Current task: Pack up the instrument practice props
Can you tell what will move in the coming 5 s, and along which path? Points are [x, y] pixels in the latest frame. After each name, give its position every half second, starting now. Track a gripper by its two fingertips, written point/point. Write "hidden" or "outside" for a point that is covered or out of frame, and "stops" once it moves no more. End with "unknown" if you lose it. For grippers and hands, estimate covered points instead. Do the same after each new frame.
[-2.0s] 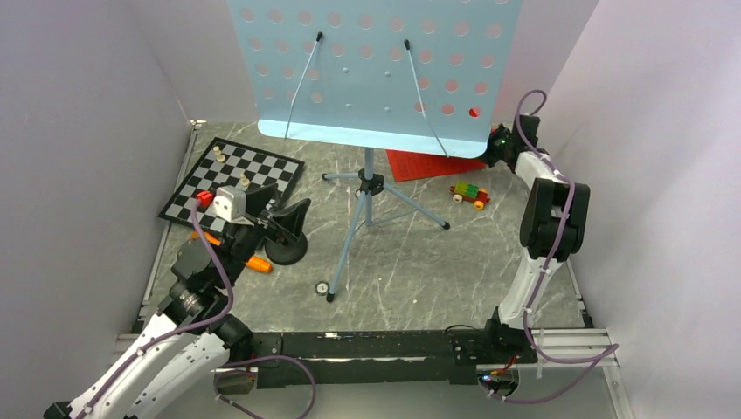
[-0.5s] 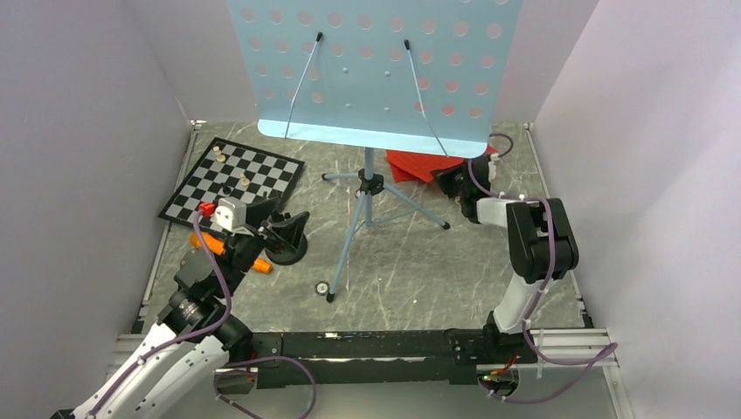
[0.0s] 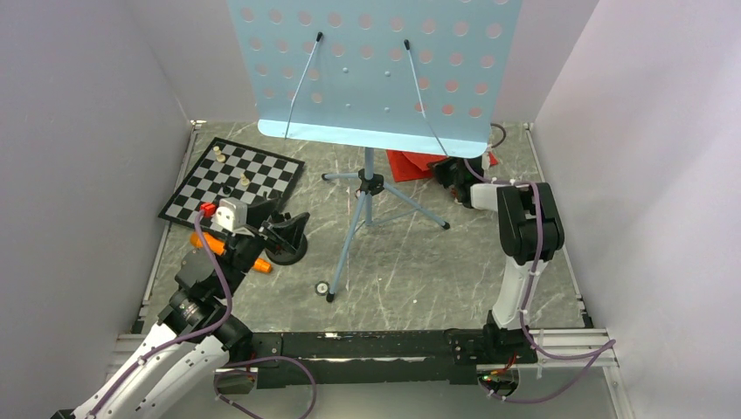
robot's left gripper: [278, 199]/[307, 211] [278, 201]/[307, 213] [283, 201]/[313, 214] [318, 174]/[343, 192] [348, 140]/[371, 160] [366, 130]/[383, 145] [374, 133]/[379, 137] stops
robot's right gripper: [429, 164]/[430, 166] [424, 161]/[434, 180] [436, 154]/[451, 166] [403, 190]/[421, 190] [402, 190]/[419, 188] [398, 192]/[414, 190] [392, 193]/[407, 193] [374, 189]/[385, 192] [367, 189]/[371, 191] [365, 191]/[370, 190] [371, 193]/[377, 189]

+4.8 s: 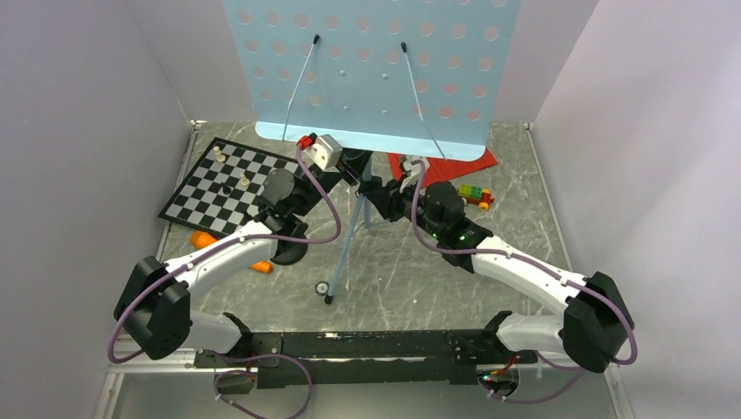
robot's right gripper: [370, 193]/[376, 189] [374, 197]/[380, 192] [375, 204]/[384, 194] [364, 219]/[395, 198] [378, 220]/[395, 222] [375, 185]/[380, 197] [371, 185]/[373, 193] [369, 185]/[371, 189] [363, 182]/[373, 185] [363, 195]/[367, 194] [370, 195]/[371, 195]

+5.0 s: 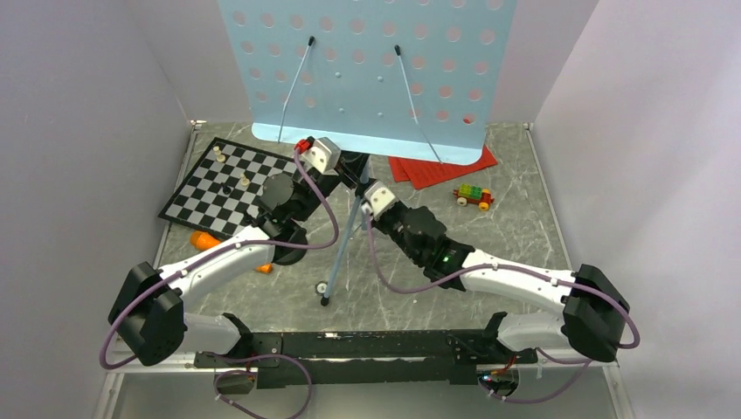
robot's right gripper: [371, 196]/[372, 195] [375, 196]/[376, 194] [354, 221]/[383, 197] [374, 220]/[391, 222] [370, 186]/[373, 196] [368, 191]/[368, 192] [369, 196]/[373, 193] [378, 208]/[399, 191] [389, 218]/[415, 203] [393, 191]/[414, 193] [377, 188]/[391, 191]

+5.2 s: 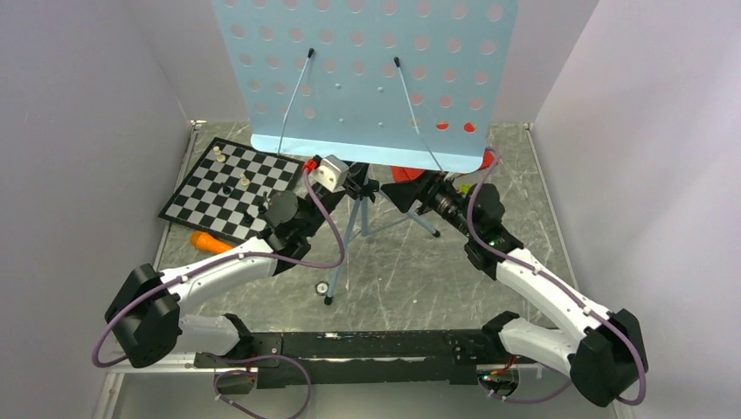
light blue music stand: [364, 122] [366, 120] [366, 120] [366, 120] [364, 121] [362, 122] [358, 129] [356, 127] [363, 127] [376, 127] [397, 136]
robot's left gripper: [369, 148]/[375, 152] [366, 163]/[385, 181] [347, 184]/[367, 203] [338, 205]/[357, 224] [338, 220]/[356, 238] [338, 222]/[356, 239] [339, 224]/[357, 240] [334, 221]/[353, 238] [315, 205]/[345, 222] [335, 201]/[363, 221] [350, 213]/[370, 230]
robot's right gripper: [383, 185]/[400, 182] [395, 185]/[418, 174] [395, 183]/[415, 172] [383, 151]/[389, 142] [371, 156]/[373, 142] [367, 157]/[367, 140] [351, 162]/[354, 141] [349, 159]/[349, 152] [358, 158]/[358, 152] [366, 161]/[365, 155] [374, 168]/[375, 162]

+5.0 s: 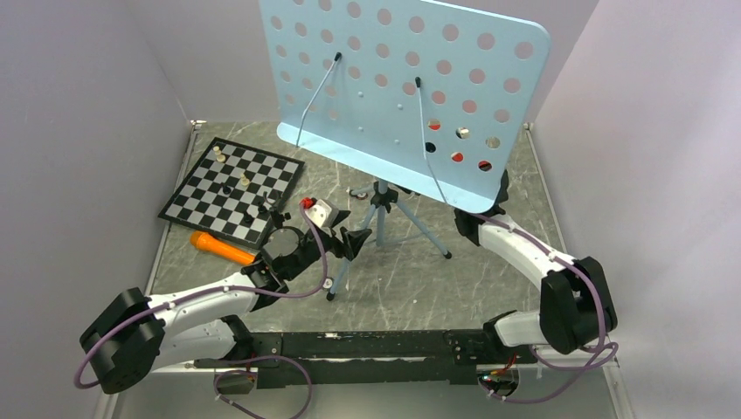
light blue music stand: [399, 137] [401, 138] [399, 133] [398, 118] [399, 111] [401, 128] [396, 141] [398, 142] [410, 135] stops
robot's left gripper: [351, 212]/[371, 229] [357, 215]/[374, 229] [370, 225]/[372, 228] [365, 214]/[368, 217] [365, 210]/[368, 212] [367, 216]/[370, 219] [359, 198]/[383, 222] [379, 204]/[398, 226] [395, 200]/[398, 203] stops
robot's right gripper: [375, 169]/[376, 163] [377, 172]/[378, 166] [375, 172]/[375, 166] [375, 158]/[375, 153] [375, 151]/[375, 147] [377, 166]/[378, 161] [374, 177]/[375, 171] [378, 178]/[378, 173] [388, 170]/[388, 165] [382, 174]/[386, 163] [375, 178]/[381, 163]

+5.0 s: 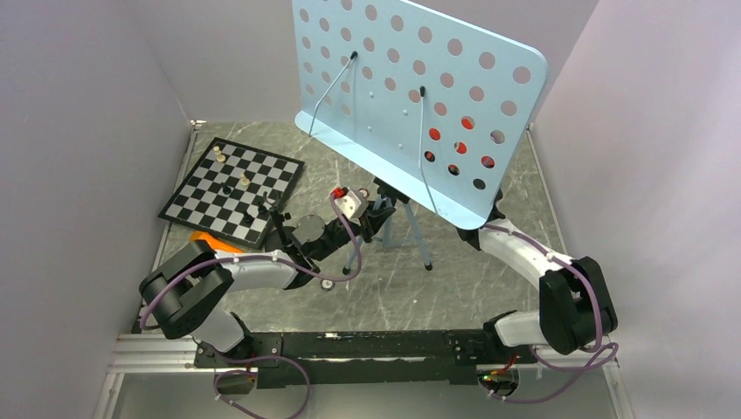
light blue music stand: [408, 140] [405, 142] [408, 140] [415, 138] [420, 144] [425, 145] [425, 128] [416, 113] [415, 109] [420, 108] [424, 108]
robot's left gripper: [392, 205]/[394, 208] [390, 206]/[392, 209] [387, 205]/[394, 213] [380, 215]/[395, 233] [385, 220]/[396, 232] [401, 222]/[402, 224] [386, 222]/[388, 226] [371, 227]/[374, 230] [369, 227]/[373, 231] [371, 225]/[376, 230] [361, 236]/[366, 241]
robot's right gripper: [375, 178]/[381, 162] [378, 172]/[381, 160] [382, 163]/[382, 161] [385, 169]/[385, 164] [388, 172]/[389, 167] [396, 173]/[397, 168] [389, 164]/[389, 159] [381, 153]/[379, 150] [380, 150]/[378, 149] [387, 146]/[384, 144] [383, 166]/[381, 168]

